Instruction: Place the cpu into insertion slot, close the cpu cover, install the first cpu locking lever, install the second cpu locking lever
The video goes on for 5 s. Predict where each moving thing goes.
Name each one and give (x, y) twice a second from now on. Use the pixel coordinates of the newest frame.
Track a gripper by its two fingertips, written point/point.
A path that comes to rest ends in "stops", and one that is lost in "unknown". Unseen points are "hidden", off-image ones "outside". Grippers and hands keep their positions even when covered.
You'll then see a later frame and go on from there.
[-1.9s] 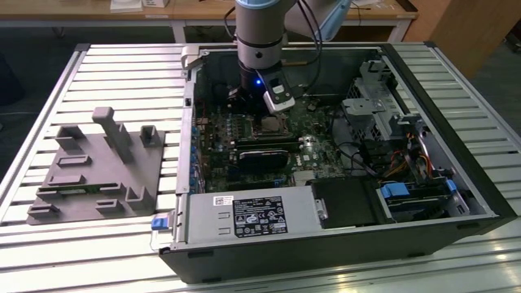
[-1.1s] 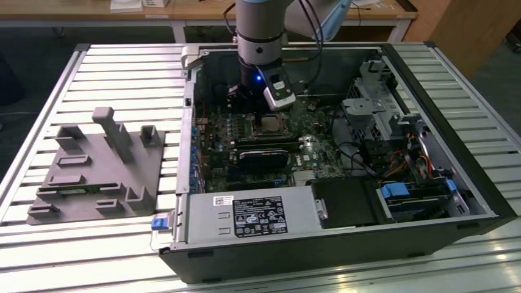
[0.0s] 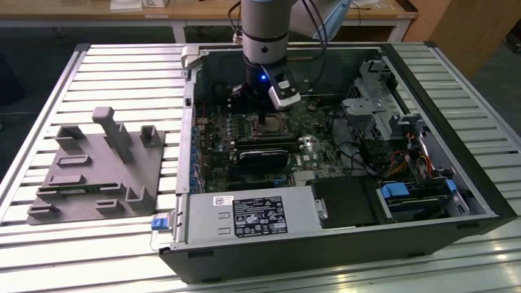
gripper: (263, 125)/(262, 125) (267, 125)/(267, 125) (269, 125)/(269, 125) (269, 123)/(269, 123) (270, 121)/(269, 121) (270, 121)/(269, 121) (270, 121)/(269, 121) (270, 120)/(269, 120) stops

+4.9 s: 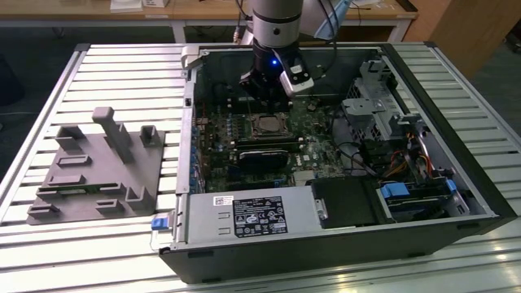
gripper: (270, 116)/(270, 116) (270, 116)/(270, 116) (270, 116)/(270, 116) (266, 116)/(266, 116) (261, 116)/(261, 116) (258, 117)/(258, 117) (256, 117)/(256, 117) (253, 117)/(253, 117) (251, 117)/(251, 117) stops

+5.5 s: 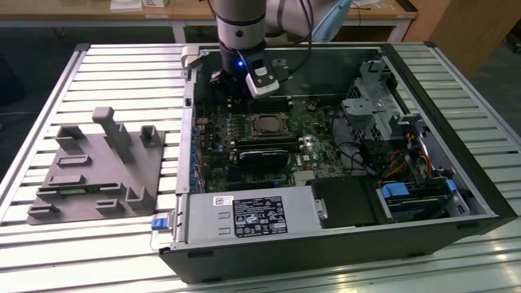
metal cpu locking lever: (247, 103) (248, 102) (248, 102) (249, 102) (253, 103) (258, 105) (262, 106) (265, 107) stops
gripper: (246, 114)/(245, 114) (244, 111)/(243, 111) (242, 107)/(242, 107) (241, 105)/(241, 104) (241, 103)/(241, 103) (243, 103)/(242, 103) (255, 103)/(255, 103) (260, 102)/(260, 102) (261, 103)/(261, 103) (263, 103)/(263, 103) (264, 105)/(264, 105)

